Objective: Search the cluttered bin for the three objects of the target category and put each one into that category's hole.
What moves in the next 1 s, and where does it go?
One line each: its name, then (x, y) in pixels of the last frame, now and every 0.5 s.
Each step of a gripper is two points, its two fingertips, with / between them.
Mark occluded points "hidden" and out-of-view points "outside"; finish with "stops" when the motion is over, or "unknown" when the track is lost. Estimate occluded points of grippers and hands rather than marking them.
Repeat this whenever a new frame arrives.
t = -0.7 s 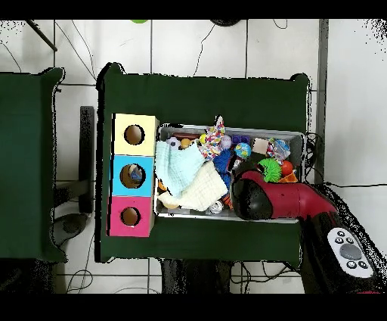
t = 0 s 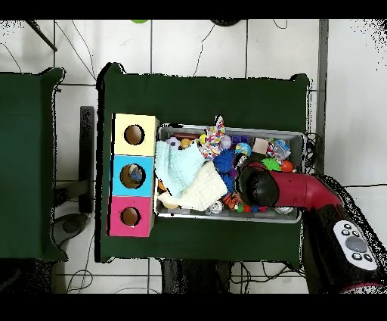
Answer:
gripper: (246, 155)/(257, 160) (262, 142)/(272, 148) (280, 137)/(289, 144)

